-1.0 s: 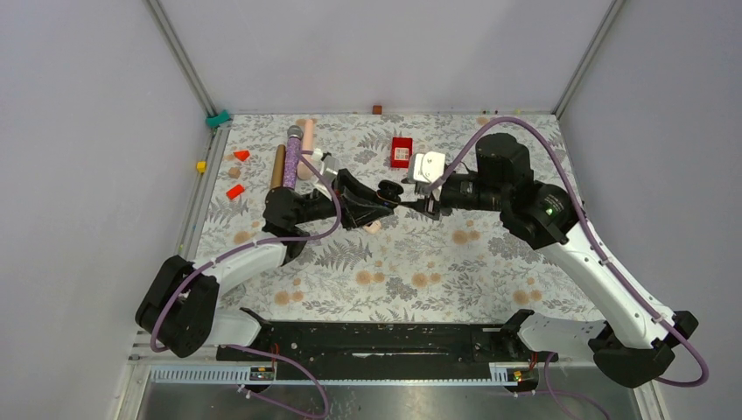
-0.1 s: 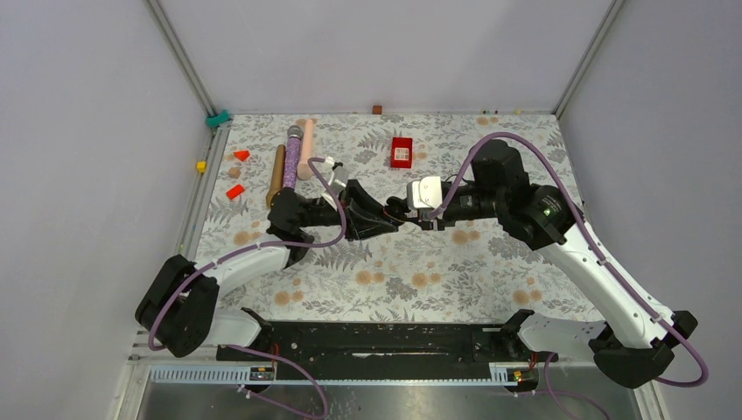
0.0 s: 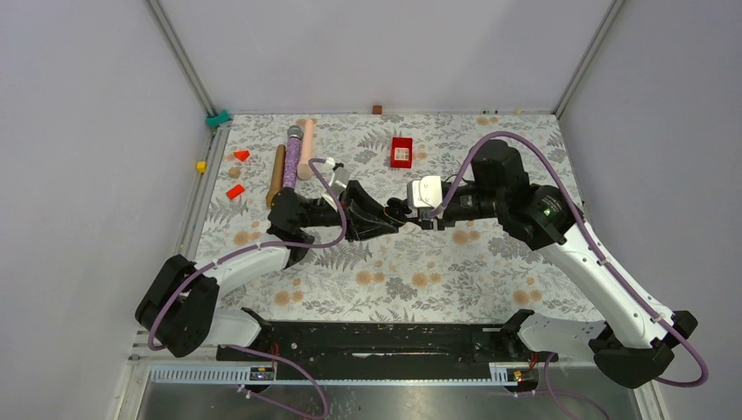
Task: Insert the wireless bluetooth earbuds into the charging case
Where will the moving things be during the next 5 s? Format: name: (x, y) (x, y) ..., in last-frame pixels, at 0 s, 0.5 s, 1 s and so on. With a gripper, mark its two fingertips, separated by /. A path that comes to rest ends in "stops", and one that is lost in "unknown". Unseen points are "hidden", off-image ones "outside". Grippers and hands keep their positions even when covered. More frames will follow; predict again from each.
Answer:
black earbud charging case: (397, 209) (398, 211) (397, 213) (397, 214) (397, 216) (398, 220) (396, 224) (395, 225) (394, 226) (393, 227) (395, 218)
robot's right gripper: (402, 219)/(401, 203) (400, 221)/(399, 207) (396, 215)/(396, 207) (394, 214)/(394, 208) (394, 214)/(394, 202) (397, 197)/(400, 182) (404, 198)/(424, 162) (405, 201)/(427, 166) (401, 212)/(418, 175) (400, 222)/(413, 183) (424, 179)/(455, 151)

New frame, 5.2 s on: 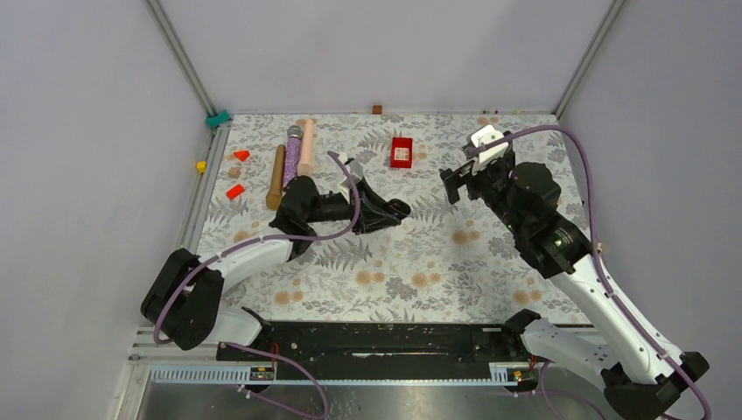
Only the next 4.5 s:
black earbud charging case: (398, 209) (406, 192) (420, 186) (426, 196) (431, 203) (435, 206) stops
robot's left gripper: (401, 213)/(401, 219) (408, 200)/(410, 203) (421, 192)/(424, 194) (426, 206)/(429, 205) (431, 211)/(435, 210) (430, 216)/(438, 214) (427, 214)/(447, 211) (385, 177)/(408, 182) (273, 152)/(308, 164) (236, 196)/(277, 208)
robot's right gripper: (441, 168)/(477, 145) (455, 175)/(492, 156) (465, 169)/(504, 154) (466, 168)/(505, 153) (465, 169)/(504, 154) (465, 169)/(504, 154) (465, 169)/(504, 155) (473, 165)/(513, 152) (476, 187)/(516, 172) (518, 210)/(564, 203)

